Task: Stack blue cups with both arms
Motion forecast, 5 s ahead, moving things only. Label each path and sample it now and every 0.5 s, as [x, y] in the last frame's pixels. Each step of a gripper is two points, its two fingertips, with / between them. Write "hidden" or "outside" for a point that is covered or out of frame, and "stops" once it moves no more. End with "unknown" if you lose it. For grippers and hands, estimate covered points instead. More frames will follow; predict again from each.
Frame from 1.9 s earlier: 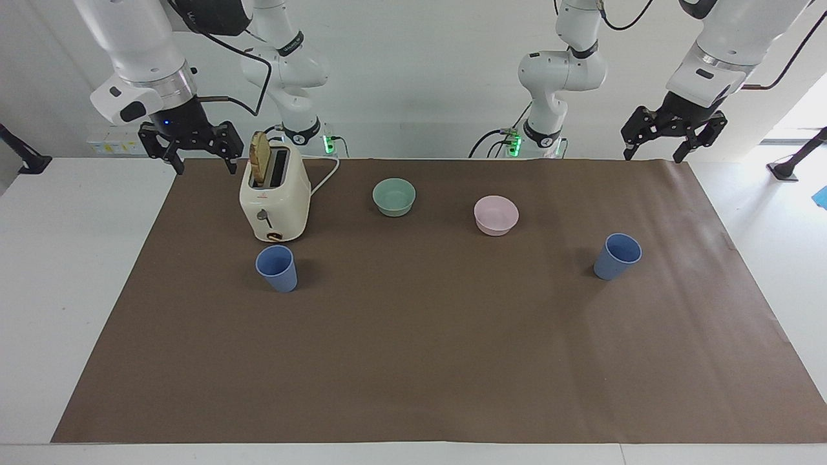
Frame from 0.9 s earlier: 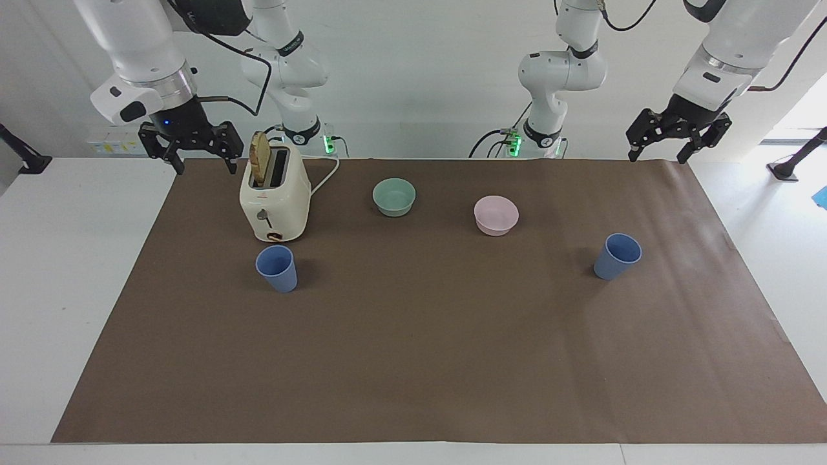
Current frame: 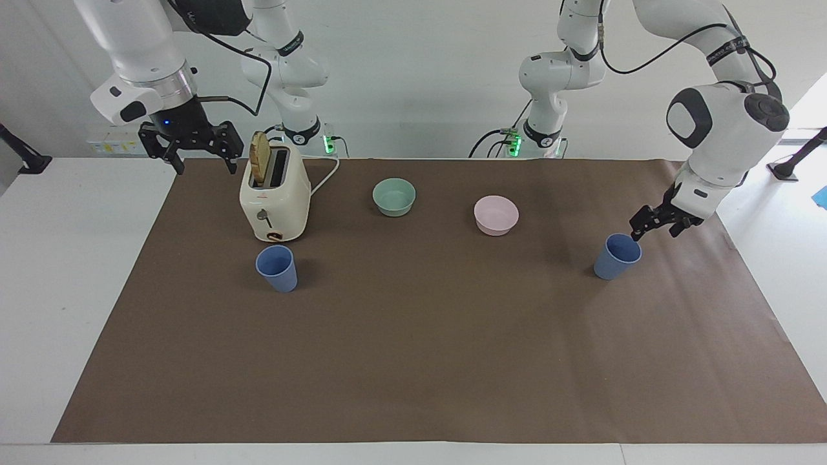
blue cup: [618, 256] [618, 256] [621, 260] [590, 261] [532, 263] [461, 273] [446, 278] stops
robot's left gripper: [637, 239]/[673, 235] [621, 257]/[652, 253] [636, 261]/[638, 261] [641, 260]/[643, 260] [527, 257]/[528, 257] [475, 272]/[476, 272] [459, 277]/[460, 277] [453, 281]/[475, 278] [511, 263]/[549, 258] [581, 239]/[622, 239] [620, 222]/[663, 226]

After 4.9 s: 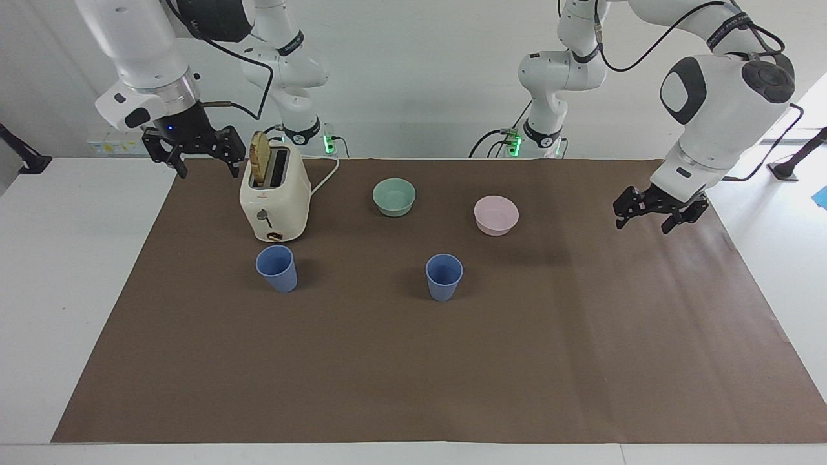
blue cup: [277, 267] [277, 267] [277, 267] [277, 267] [277, 268] [284, 271] [318, 260] [382, 241] [413, 232] [431, 237] [440, 248]
robot's left gripper: [621, 226]/[664, 230] [625, 183]/[671, 189] [632, 154]/[679, 159] [632, 151]/[680, 155] [632, 150]/[679, 154] [631, 149]/[678, 152] [640, 148]/[686, 150] stops
robot's right gripper: [186, 175]/[234, 174] [208, 225]/[251, 224] [229, 261]/[268, 260] [239, 270]/[274, 269] [254, 273]/[263, 272] [262, 272]/[264, 271] [303, 255]/[305, 255] [371, 233]/[374, 233] [404, 225]/[406, 225] [414, 243]/[416, 243] [418, 243]/[420, 243]

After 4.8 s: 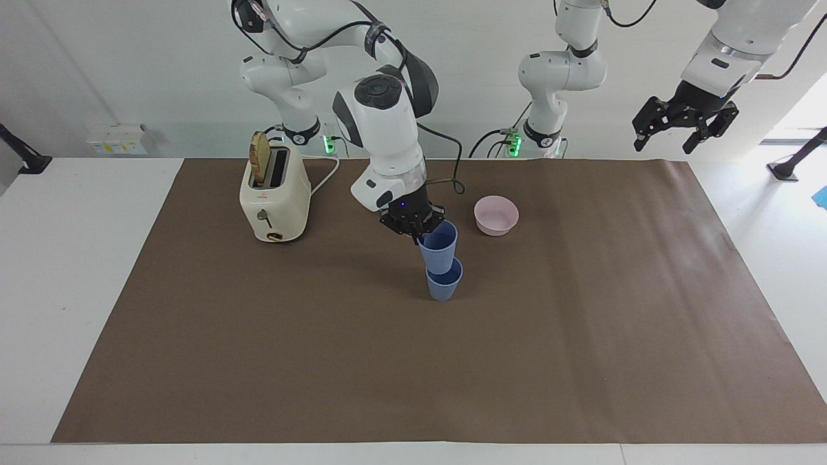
blue cup: [438, 245] [443, 252] [446, 256] [445, 259] [442, 264] [441, 268] stops
robot's right gripper: [417, 243]/[420, 243] [420, 248]/[423, 248] [427, 254]/[429, 254] [426, 258]/[428, 258] [423, 261]/[425, 261] [413, 262]/[433, 262] [398, 257]/[436, 258] [342, 225]/[384, 227] [270, 194]/[316, 195] [227, 174]/[275, 173] [189, 172]/[237, 172]

